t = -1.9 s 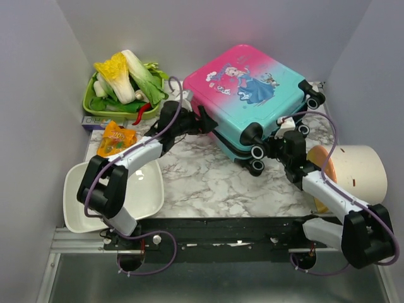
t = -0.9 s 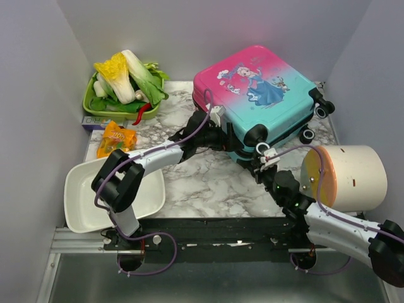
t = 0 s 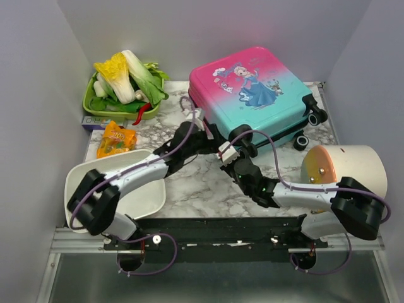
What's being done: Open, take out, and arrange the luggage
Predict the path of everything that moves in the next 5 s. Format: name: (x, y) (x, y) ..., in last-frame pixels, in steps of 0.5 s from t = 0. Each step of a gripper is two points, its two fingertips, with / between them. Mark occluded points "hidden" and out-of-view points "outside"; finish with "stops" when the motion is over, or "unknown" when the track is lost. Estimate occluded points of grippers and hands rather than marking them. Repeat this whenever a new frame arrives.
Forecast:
pink and teal suitcase: (254, 102) (250, 102) (249, 102) (249, 102) (249, 102) (249, 102) (249, 102) (249, 102) (249, 102) (247, 102) (243, 102)
robot's left gripper: (210, 142)/(227, 141) (155, 151)/(172, 141) (181, 160)/(195, 157) (203, 169)/(216, 167) (211, 176)/(223, 174) (212, 174)/(224, 172) (221, 167)/(236, 165) (230, 171)/(254, 169) (221, 166)/(245, 167) (211, 157)/(233, 155) (208, 155)/(229, 152)
robot's right gripper: (226, 154)/(226, 154) (211, 148)/(211, 148) (208, 147)/(208, 147) (212, 150)/(212, 150) (212, 150)/(212, 150) (192, 142)/(203, 136) (231, 120)/(254, 113) (288, 113)/(314, 111) (295, 123)/(314, 112) (295, 127)/(311, 116) (290, 127)/(300, 122)

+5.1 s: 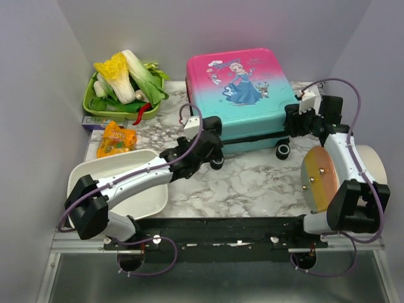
pink and teal suitcase: (242, 102) (225, 102) (209, 103) (198, 109) (198, 109) (198, 109) (196, 109) (190, 99) (189, 97) (192, 99) (218, 110)
red folded garment: hidden hidden hidden hidden hidden hidden hidden (191, 122) (192, 122) (195, 124) (209, 131)
pink baseball cap: hidden hidden hidden hidden hidden hidden hidden (227, 123) (227, 123) (230, 130) (245, 148)
clear plastic packet: hidden hidden hidden hidden hidden hidden hidden (227, 91) (227, 91) (231, 97) (254, 110)
robot's left gripper: (198, 152)/(219, 148) (165, 148)/(184, 140) (162, 149)/(181, 140) (189, 154)/(209, 152) (221, 154)/(244, 157) (221, 160)/(243, 164) (220, 157)/(233, 158) (187, 118)/(200, 116) (179, 117)/(192, 114) (176, 117)/(189, 113) (181, 102)/(193, 98)
robot's right gripper: (284, 129)/(295, 124) (254, 139)/(267, 138) (220, 151)/(234, 149) (215, 158)/(236, 150) (260, 134)/(283, 136) (257, 136)/(279, 138) (256, 136)/(277, 139) (244, 116)/(262, 119) (243, 106)/(251, 107) (251, 118)/(251, 118) (274, 150)/(274, 150)

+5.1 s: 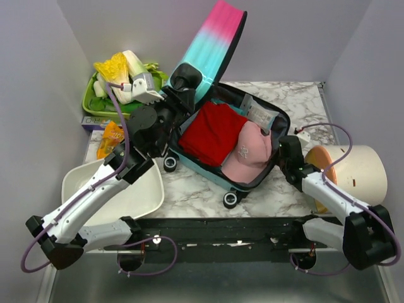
pink and teal suitcase: (224, 112) (222, 110) (216, 110) (214, 110) (218, 109) (225, 108) (233, 109) (235, 109) (235, 105) (230, 102) (228, 101)
red folded garment: (213, 133) (213, 134) (211, 135) (211, 135) (214, 135) (219, 136) (227, 142) (228, 145) (226, 143) (226, 138) (225, 136)
blue-grey folded garment: (210, 132) (210, 133) (209, 133) (209, 133) (212, 134) (217, 134) (227, 139) (228, 143) (227, 140) (227, 136) (227, 134)
pink baseball cap: (249, 153) (246, 158) (242, 161) (241, 162) (241, 164) (241, 168) (238, 179) (236, 184) (233, 180) (229, 175) (229, 172)
clear plastic packet: (260, 114) (263, 119) (262, 124) (263, 125) (267, 130) (273, 137) (279, 157) (277, 164) (275, 164) (272, 160) (270, 154)
robot's left gripper: (180, 94)/(193, 90) (166, 51)/(178, 47) (148, 59)/(160, 56) (147, 58)/(158, 56) (147, 58)/(159, 56) (149, 55)/(160, 53) (175, 35)/(184, 33) (179, 27)/(188, 24) (165, 33)/(182, 26) (160, 64)/(179, 58) (166, 102)/(185, 97)
robot's right gripper: (275, 152)/(275, 152) (270, 161)/(270, 161) (256, 158)/(278, 160) (257, 98)/(278, 88) (253, 111)/(267, 101) (261, 114)/(261, 114) (283, 143)/(283, 143) (284, 150)/(284, 150) (284, 148)/(284, 148) (284, 148)/(284, 148) (278, 137)/(292, 144)

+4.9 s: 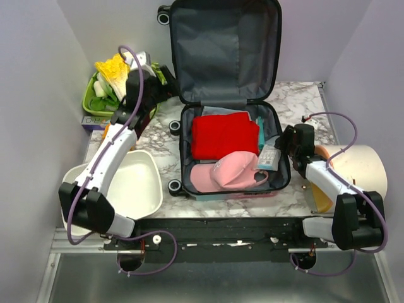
robot's left gripper: (159, 88)/(179, 81) (183, 132)/(202, 130) (192, 132)/(212, 128) (196, 131)/(216, 128) (196, 136)/(215, 133) (196, 135)/(215, 132) (198, 135)/(217, 132) (200, 127)/(220, 124) (194, 143)/(213, 140) (196, 144)/(213, 141) (205, 143)/(210, 142)
robot's right gripper: (278, 139)/(288, 144) (285, 128)/(304, 136) (263, 140)/(280, 140) (244, 127)/(262, 128) (237, 134)/(254, 134) (236, 134)/(249, 133) (242, 136)/(243, 136) (250, 127)/(250, 127) (252, 131)/(252, 131) stops

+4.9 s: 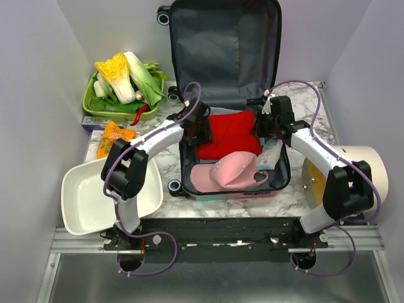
red folded garment: (228, 135) (230, 129) (230, 122) (181, 126) (140, 172) (128, 187) (128, 195) (133, 197) (134, 194) (133, 192) (124, 189)
white plastic tub: (112, 193) (112, 193) (112, 193) (112, 193) (112, 193) (112, 193) (113, 193) (120, 190) (120, 190) (118, 189) (110, 183)
robot's left gripper: (201, 144)/(212, 141) (211, 136)/(211, 136) (210, 121)/(210, 121) (159, 129)/(159, 129) (117, 176)/(117, 176) (109, 189)/(109, 189) (101, 199)/(111, 177) (113, 184)/(125, 165) (123, 175)/(135, 158) (123, 162)/(133, 145) (132, 155)/(136, 150)
robot's right gripper: (253, 131)/(253, 131) (253, 129)/(253, 129) (250, 120)/(250, 120) (201, 125)/(201, 125) (141, 172)/(141, 172) (141, 188)/(141, 188) (141, 188)/(148, 182) (144, 182)/(160, 168) (168, 150)/(186, 136) (191, 154)/(210, 141) (198, 148)/(218, 136)

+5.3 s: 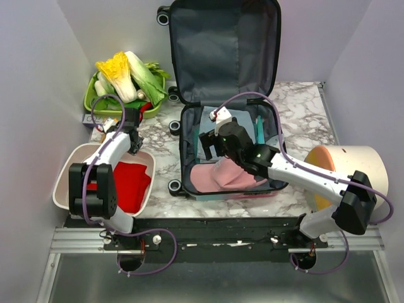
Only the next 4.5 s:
red folded garment: (119, 187) (119, 187) (127, 187) (133, 182) (131, 187) (129, 189) stops
white plastic tub: (104, 180) (107, 179) (117, 180) (121, 177) (120, 182) stops
robot's left gripper: (136, 149)/(136, 149) (142, 149)/(142, 149) (150, 152)/(150, 152) (150, 144)/(150, 144) (142, 145)/(149, 125) (163, 120)/(179, 106) (201, 131)/(219, 125) (204, 138)/(222, 132) stops
robot's right gripper: (204, 144)/(224, 134) (207, 141)/(228, 132) (208, 142)/(228, 133) (212, 145)/(233, 136) (213, 144)/(235, 135) (223, 133)/(245, 127) (240, 132)/(259, 132) (234, 136)/(252, 135) (243, 136)/(245, 136) (241, 127)/(241, 127)

